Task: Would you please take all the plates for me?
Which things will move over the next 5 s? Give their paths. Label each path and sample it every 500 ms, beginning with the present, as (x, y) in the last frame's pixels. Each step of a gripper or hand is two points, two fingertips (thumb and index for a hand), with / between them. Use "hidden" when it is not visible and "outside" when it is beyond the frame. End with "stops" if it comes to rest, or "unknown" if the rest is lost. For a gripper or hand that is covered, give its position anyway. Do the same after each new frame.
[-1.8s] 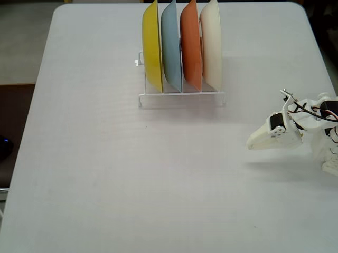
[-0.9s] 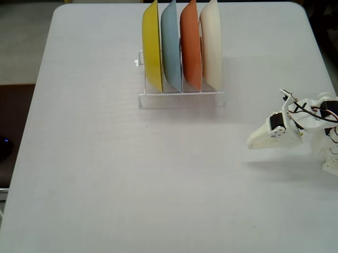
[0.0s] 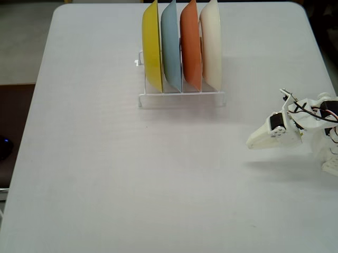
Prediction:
cream plate: (212, 45) (212, 45) (212, 45) (212, 45) (212, 45) (212, 45) (215, 45) (226, 38) (227, 34) (198, 47) (167, 59)
gripper: (247, 142)/(247, 142) (247, 142)/(246, 142) (243, 115)/(243, 115) (244, 57)/(244, 57) (233, 33)/(221, 27) (232, 32)/(212, 23) (219, 21)/(214, 19) (223, 6)/(223, 5) outside (244, 3)/(244, 3) (208, 5)/(208, 5)

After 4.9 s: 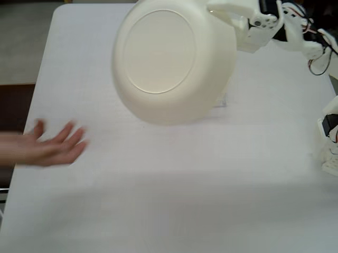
cream plate: (174, 58) (140, 65) (106, 71) hidden hidden hidden hidden hidden hidden hidden hidden
orange plate: hidden hidden (192, 45) (192, 45) (192, 45) (193, 45) (200, 44) (212, 42) (211, 48) (173, 69) (155, 65)
human hand: (68, 147)/(88, 142) (56, 130)/(74, 134) (45, 112)/(60, 126) outside outside outside outside outside outside (78, 30)/(107, 45) (100, 24)/(112, 29)
gripper: (212, 4)/(213, 3) (199, 13)/(199, 12) (188, 29)/(196, 0) (214, 27)/(214, 25) (218, 28)/(203, 17) (199, 23)/(185, 17) (200, 11)/(200, 11) outside outside (211, 6)/(212, 5) (202, 7)/(203, 7)

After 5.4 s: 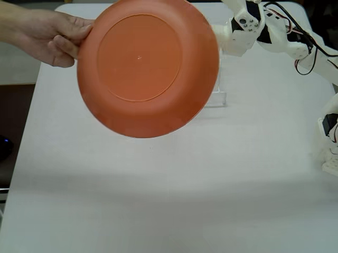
blue plate: hidden (172, 46) (171, 46) (169, 46) (166, 49) (166, 49) (166, 49) (166, 49) (166, 49) (167, 49) (173, 33)
white wire dish rack: (181, 73) (181, 73) (181, 73) (180, 73) (175, 76) stops
gripper: (192, 12)/outside (193, 22)/(193, 19) (198, 31)/(190, 20) (183, 20)/(172, 13) (183, 22)/(173, 16) (187, 21)/(177, 15) (187, 11)/(177, 6) (180, 7)/(171, 0) (174, 16)/(164, 9) (166, 25)/(163, 22) (180, 5)/(179, 4)

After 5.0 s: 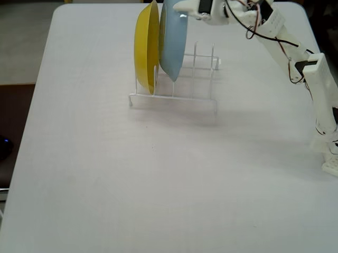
blue plate: (173, 33) (199, 19) (162, 75) (139, 85) hidden hidden hidden hidden hidden hidden hidden
gripper: (180, 5)/(179, 4) outside (192, 23)/(192, 23) (182, 34)/(182, 34) (177, 35)/(178, 34) (182, 25)/(199, 7) (189, 10)/(189, 10) (172, 26)/(166, 9) (158, 19)/(152, 6) (152, 22)/(147, 9) (150, 21)/(149, 18)

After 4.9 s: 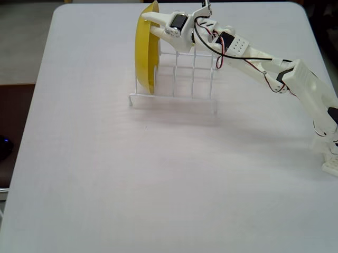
yellow plate: (147, 47) (153, 43) (181, 24) (200, 31) (176, 65) (147, 74) (137, 74) (134, 70) hidden hidden hidden
human hand: outside outside outside outside outside (55, 192)/(67, 164) (104, 134)/(102, 114) (104, 127)/(101, 107) outside outside outside
gripper: (149, 24)/(147, 16) (159, 17)/(159, 17) outside (219, 2)/(219, 2) (229, 24)/(229, 24) (203, 26)/(203, 25) (190, 25)/(190, 25) (186, 20)/(197, 12) (173, 45)/(180, 26) (203, 72)/(203, 71) (228, 103)/(228, 103)

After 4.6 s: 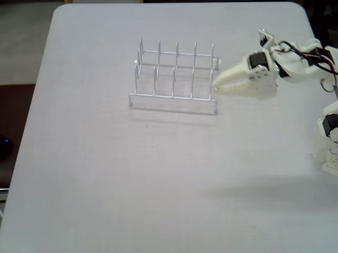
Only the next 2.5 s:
gripper: (209, 81)/(209, 81) (232, 105)/(232, 105) (240, 117)/(240, 117) (240, 131)/(240, 131) (241, 136)/(241, 136) (246, 140)/(246, 140)

